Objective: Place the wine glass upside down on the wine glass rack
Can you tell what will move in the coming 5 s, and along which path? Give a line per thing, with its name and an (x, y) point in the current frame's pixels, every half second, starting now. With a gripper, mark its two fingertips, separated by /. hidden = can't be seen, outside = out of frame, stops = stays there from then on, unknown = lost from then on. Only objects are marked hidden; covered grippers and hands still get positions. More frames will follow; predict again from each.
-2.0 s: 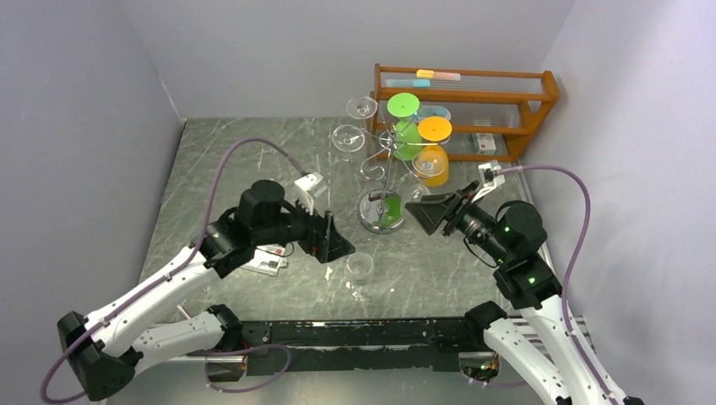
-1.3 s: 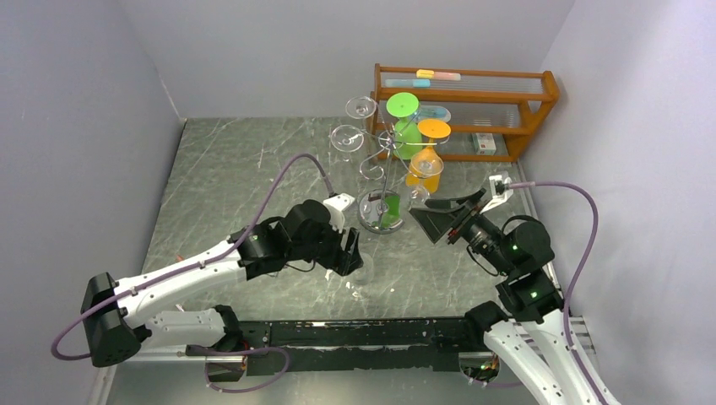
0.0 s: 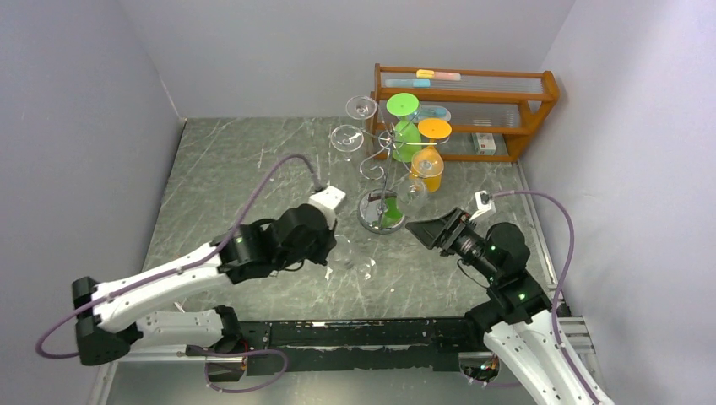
clear wine glass: (350, 257) (347, 234) (351, 227) (346, 231) (337, 235) (335, 234) (333, 233) (343, 239) (358, 247) (369, 241) (376, 217)
robot's left gripper: (334, 241)/(335, 242) (325, 224)/(326, 224) (334, 218)/(335, 218) (325, 222)/(326, 223) (316, 226)/(317, 226) (313, 227)/(314, 228) (310, 229)/(311, 230) (291, 231)/(314, 245) (288, 230)/(307, 248) (304, 227)/(325, 241) (289, 220)/(313, 227)
robot's right gripper: (408, 223)/(418, 227) (411, 219)/(415, 235) (377, 236)/(383, 254) (366, 222)/(368, 237) (354, 221)/(355, 233) (346, 220)/(347, 230) (344, 217)/(344, 217) (352, 219)/(352, 220) (361, 226)/(362, 226) (364, 229)/(365, 228) (373, 196)/(374, 195)

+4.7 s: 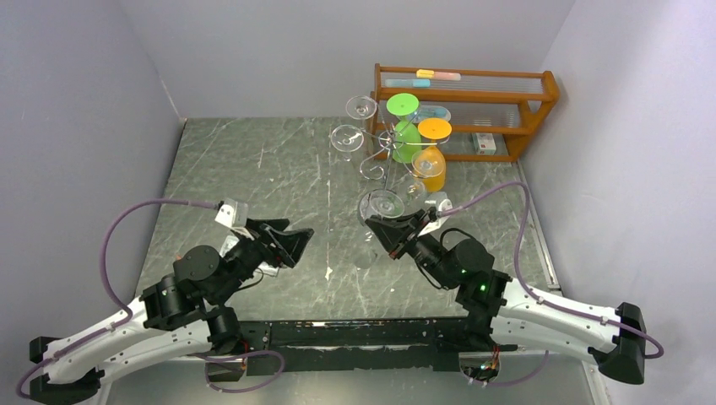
clear wine glass: (373, 232) (380, 203) (385, 186) (378, 186) (372, 187) (370, 193) (371, 191) (371, 190) (371, 190) (367, 191) (362, 193)
robot's left gripper: (290, 219)/(313, 228) (289, 221)/(313, 227) (290, 221)/(314, 228) (290, 221)/(315, 228) (290, 221)/(315, 228) (290, 222)/(315, 229) (306, 218)/(330, 225) (335, 199)/(346, 197) (345, 173)/(351, 169) (360, 175)/(360, 174) (360, 174)/(361, 173)
robot's right gripper: (370, 217)/(370, 217) (379, 188)/(379, 188) (381, 173)/(381, 173) (373, 173)/(373, 173) (366, 176)/(367, 176) (364, 183)/(364, 183) (367, 178)/(367, 177) (370, 175)/(370, 175) (366, 176)/(367, 176) (361, 179)/(363, 179) (353, 183)/(355, 182)

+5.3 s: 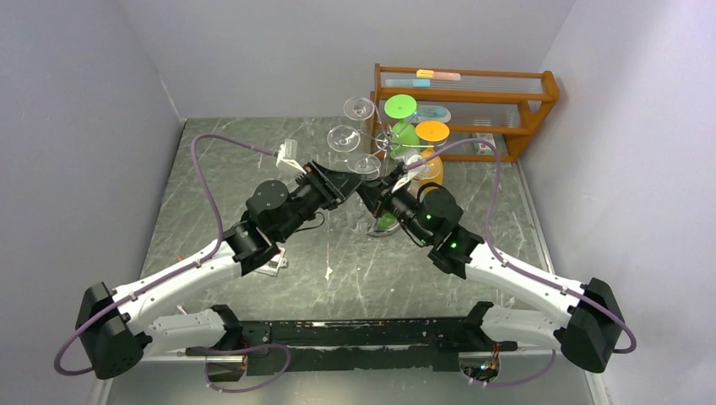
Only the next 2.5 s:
robot's left gripper: (359, 175)/(364, 173) (349, 176)/(358, 174) (341, 179)/(354, 178) (316, 180)/(335, 179) (275, 176)/(308, 178) (202, 179)/(243, 182)
robot's right gripper: (354, 181)/(355, 180) (358, 183)/(359, 182) (362, 181)/(365, 179) (362, 184)/(371, 180) (387, 208)/(398, 198) (481, 184)/(518, 185)

